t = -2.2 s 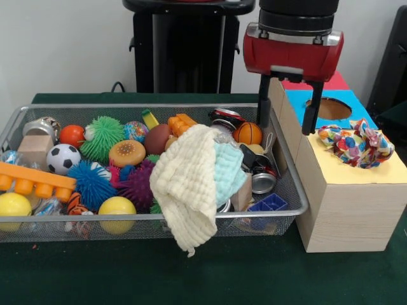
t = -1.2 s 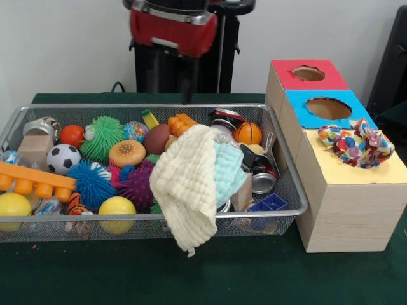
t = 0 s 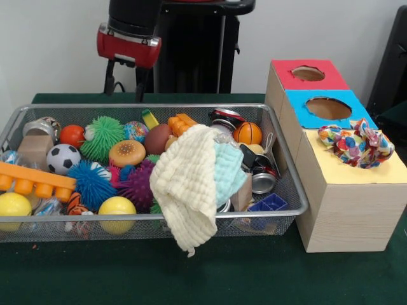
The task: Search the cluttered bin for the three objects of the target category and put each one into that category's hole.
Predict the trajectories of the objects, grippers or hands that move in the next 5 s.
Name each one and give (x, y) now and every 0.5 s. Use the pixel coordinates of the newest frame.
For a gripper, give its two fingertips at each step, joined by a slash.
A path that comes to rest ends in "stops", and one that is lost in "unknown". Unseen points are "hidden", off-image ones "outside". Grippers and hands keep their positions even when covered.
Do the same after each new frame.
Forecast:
gripper: (131, 102)/(108, 97) (134, 111)/(113, 108) (127, 114)/(106, 110) (97, 113)/(76, 110) (85, 109)/(64, 106) (99, 121)/(78, 119) (89, 131)/(68, 128) (108, 131)/(87, 130) (129, 130)/(109, 130) (143, 127)/(123, 128) (161, 124)/(141, 126)

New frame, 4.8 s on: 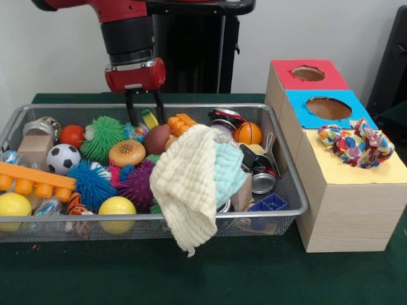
light blue cloth: (224, 173) (224, 173) (224, 173) (224, 173) (224, 173) (225, 176) (231, 182) stops
gripper: (156, 125)/(137, 127) (168, 124)/(148, 126) (217, 123)/(196, 124) (227, 127)/(205, 128) (205, 136)/(182, 135) (206, 145)/(182, 144) (228, 149)/(204, 148) (238, 125)/(214, 123) (231, 105)/(205, 102) (234, 103)/(205, 100) (244, 119)/(214, 116)

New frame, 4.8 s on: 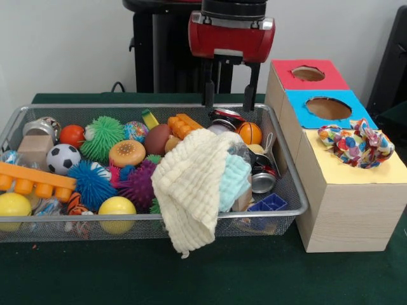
cream quilted cloth: (192, 187) (192, 187) (192, 187) (192, 187) (192, 187) (192, 187) (191, 187) (189, 187) (184, 188) (165, 191) (160, 189)
light blue cloth: (230, 181) (230, 181) (230, 181) (230, 181) (230, 181) (230, 181) (230, 181) (228, 184) (219, 184) (197, 182) (186, 178)
indigo toy brick: (267, 210) (267, 210) (267, 210) (267, 210) (267, 210) (267, 210) (267, 210) (267, 210) (259, 208) (255, 208) (254, 208)
gripper: (239, 111)/(209, 108) (259, 137)/(229, 135) (273, 164)/(243, 162) (272, 182)/(243, 181) (267, 183)/(247, 182) (257, 185)/(257, 185) (257, 200)/(257, 200) (255, 209)/(255, 209) (246, 210)/(246, 210) (217, 204)/(217, 204) (193, 193)/(193, 193)

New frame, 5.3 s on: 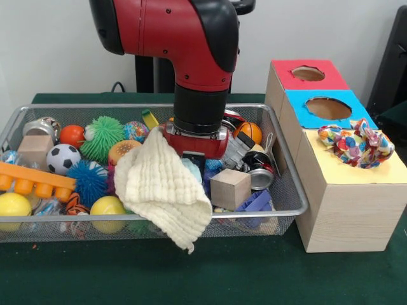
cream quilted cloth: (162, 186) (160, 186) (158, 179) (157, 169) (154, 168) (149, 166) (155, 165) stops
light blue cloth: (183, 175) hidden hidden (157, 191) (156, 191) (155, 192) (158, 189) stops
gripper: (190, 190)/(190, 190) (184, 190)/(184, 190) (154, 186)/(154, 186) (135, 188)/(135, 188) (131, 186)/(131, 186) (105, 161)/(105, 161) (85, 94)/(85, 94) (121, 78)/(121, 78) (164, 103)/(164, 103) (186, 120)/(186, 120) (200, 145)/(200, 145)

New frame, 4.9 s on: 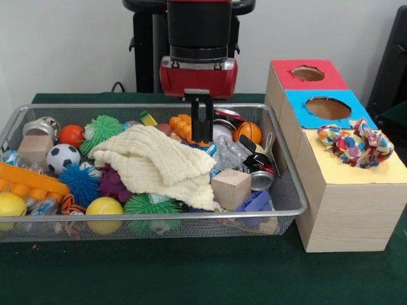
indigo toy brick: (254, 208) (254, 208) (254, 208) (255, 208) (257, 205) (256, 204) (256, 204) (257, 203) (257, 203) (258, 203) (263, 201)
gripper: (197, 139)/(197, 139) (211, 165)/(211, 165) (232, 185)/(232, 185) (237, 209)/(237, 209) (222, 226)/(222, 226) (218, 229)/(218, 229) (222, 230)/(209, 229) (227, 230)/(203, 229) (225, 228)/(202, 227) (226, 222)/(205, 223) (238, 218)/(217, 219)

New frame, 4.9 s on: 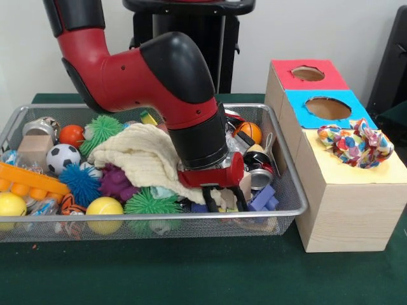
crumpled polka-dot paper: (230, 215) (230, 215) (237, 212) (246, 196) (238, 156) (240, 123) (250, 96) (281, 75) (327, 62) (354, 58) (364, 62)
cream quilted cloth: (151, 163) (151, 163) (155, 162) (157, 162) (158, 165) stops
wooden cube: (233, 188) (233, 188) (236, 181) (239, 164) (235, 143) (237, 152) (226, 177) (221, 187) stops
indigo toy brick: (263, 201) (263, 201) (262, 197) (266, 188) (269, 190) stops
crushed black soda can: (259, 170) (259, 170) (261, 168) (262, 161) (263, 157) (262, 159) (258, 161) stops
gripper: (238, 218)/(217, 219) (239, 218)/(222, 219) (234, 216)/(234, 216) (241, 189)/(241, 189) (238, 142)/(238, 142) (243, 118)/(243, 118) (249, 92)/(249, 92) (282, 69)/(282, 69) (337, 60)/(337, 60) (360, 57)/(360, 57) (369, 63)/(369, 63)

